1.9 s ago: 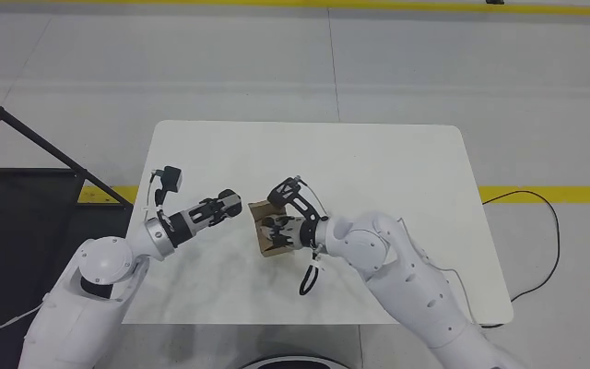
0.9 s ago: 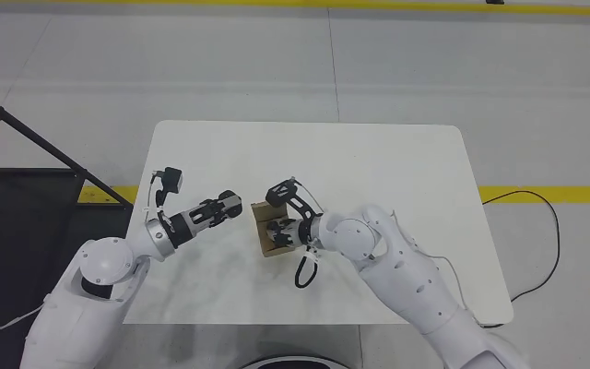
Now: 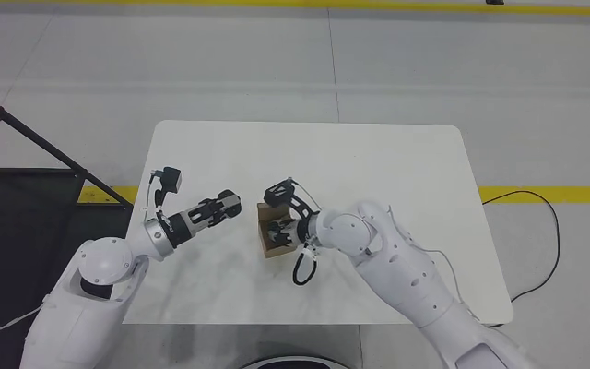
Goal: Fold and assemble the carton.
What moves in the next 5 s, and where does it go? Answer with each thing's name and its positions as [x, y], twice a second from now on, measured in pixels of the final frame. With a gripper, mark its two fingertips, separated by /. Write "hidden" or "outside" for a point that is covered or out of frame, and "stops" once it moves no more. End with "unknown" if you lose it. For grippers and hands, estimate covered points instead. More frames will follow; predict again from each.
brown cardboard carton: [277, 230] [272, 229] [271, 228] [271, 227] [271, 226] [271, 226] stops
robot's left gripper: [240, 196]/[240, 196] [239, 196]/[239, 196] [238, 196]/[238, 196] [234, 194]/[234, 193] [224, 195]/[228, 185] [223, 203]/[231, 188] [223, 202]/[231, 186] [223, 203]/[231, 188] [226, 200]/[233, 186] [232, 187]/[247, 177] [223, 190]/[259, 202]
robot's right gripper: [268, 235]/[268, 235] [264, 234]/[264, 234] [261, 232]/[263, 230] [256, 237]/[274, 219] [260, 254]/[299, 215] [276, 259]/[314, 221] [282, 247]/[322, 216] [285, 235]/[326, 208] [282, 231]/[321, 203] stops

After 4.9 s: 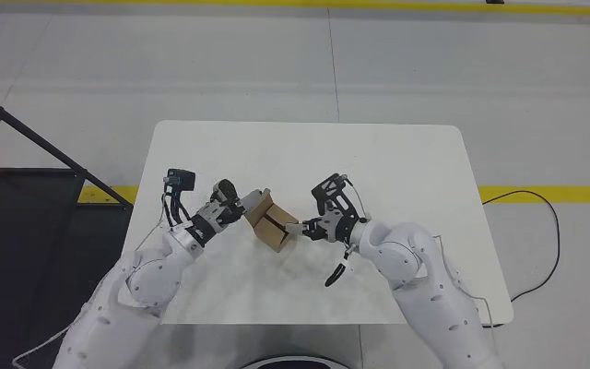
robot's left gripper: [229, 185]/[261, 194] [222, 190]/[259, 202] [209, 200]/[246, 229] [212, 207]/[253, 238] [225, 205]/[256, 225] [237, 206]/[256, 219] [242, 207]/[262, 223] [247, 204]/[262, 216] [255, 210]/[261, 216] [258, 212]/[259, 212] [262, 217]/[263, 218]
robot's right gripper: [284, 229]/[320, 201] [279, 224]/[316, 194] [279, 219]/[317, 191] [281, 215]/[318, 188] [283, 226]/[319, 200] [281, 228]/[317, 204] [280, 226]/[317, 205] [282, 226]/[318, 206] [284, 229]/[320, 211] [285, 227]/[321, 210] [289, 222]/[324, 207]

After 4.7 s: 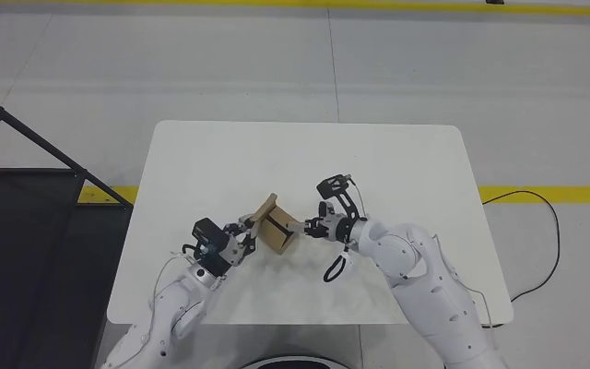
brown cardboard carton: [276, 225] [279, 228] [281, 230] [283, 231] stops
robot's left gripper: [260, 214]/[260, 215] [264, 219]/[264, 220] [267, 221]/[267, 221] [267, 221]/[268, 221] [268, 222]/[269, 222] [270, 224]/[271, 225] [272, 225]/[272, 226] [270, 224]/[271, 224] [271, 223]/[271, 223] [270, 222]/[271, 223] [259, 215]/[281, 235]
robot's right gripper: [286, 226]/[322, 209] [291, 219]/[326, 206] [289, 210]/[326, 188] [276, 216]/[307, 200] [282, 210]/[290, 206] [281, 213]/[287, 210] [277, 215]/[285, 211] [275, 216]/[286, 210] [280, 215]/[289, 211] [284, 214]/[284, 214] [286, 215]/[286, 215]

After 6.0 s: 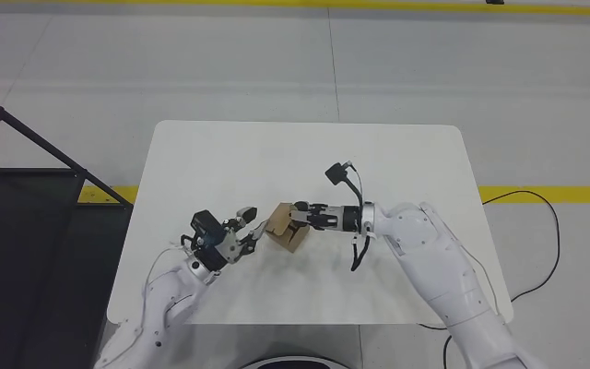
robot's left gripper: [252, 205]/[272, 225] [261, 204]/[279, 223] [262, 205]/[280, 224] [263, 205]/[281, 224] [265, 205]/[282, 224] [269, 205]/[286, 223] [272, 203]/[289, 223] [277, 204]/[293, 223] [278, 204]/[295, 224] [272, 201]/[290, 221] [268, 205]/[285, 224]
robot's right gripper: [289, 214]/[289, 214] [288, 214]/[288, 214] [288, 214]/[290, 212] [287, 216]/[296, 210] [290, 217]/[301, 209] [293, 217]/[307, 208] [295, 220]/[311, 209] stops

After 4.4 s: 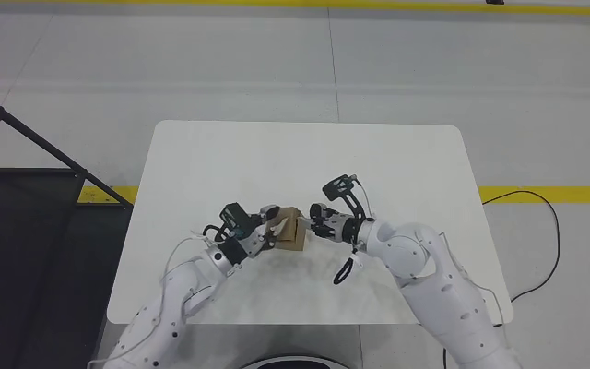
brown cardboard carton: [287, 229] [292, 228] [297, 227] [300, 227] stops
robot's right gripper: [295, 221]/[312, 211] [296, 220]/[313, 210] [302, 216]/[319, 207] [318, 215]/[347, 197] [294, 224]/[325, 203] [293, 218]/[324, 199] [292, 227]/[323, 206] [293, 226]/[313, 212] [291, 227]/[311, 214] [294, 223]/[303, 217] [297, 221]/[298, 221]

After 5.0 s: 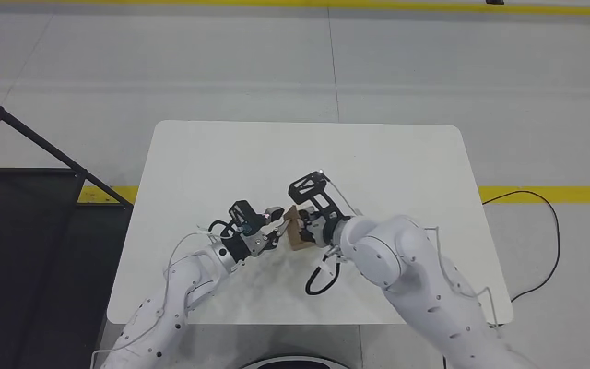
robot's left gripper: [280, 205]/[295, 224] [279, 203]/[295, 223] [273, 200]/[290, 219] [267, 202]/[283, 221] [264, 198]/[281, 217] [262, 196]/[280, 214] [268, 197]/[285, 216] [280, 198]/[296, 218] [284, 199]/[300, 219] [289, 199]/[305, 220] [294, 201]/[309, 222]
robot's right gripper: [297, 221]/[298, 221] [290, 224]/[302, 217] [290, 226]/[311, 216] [293, 221]/[339, 204] [318, 222]/[343, 210] [310, 229]/[330, 216] [319, 231]/[339, 212] [298, 239]/[323, 201] [284, 250]/[310, 212] [282, 252]/[308, 215] [283, 255]/[312, 218]

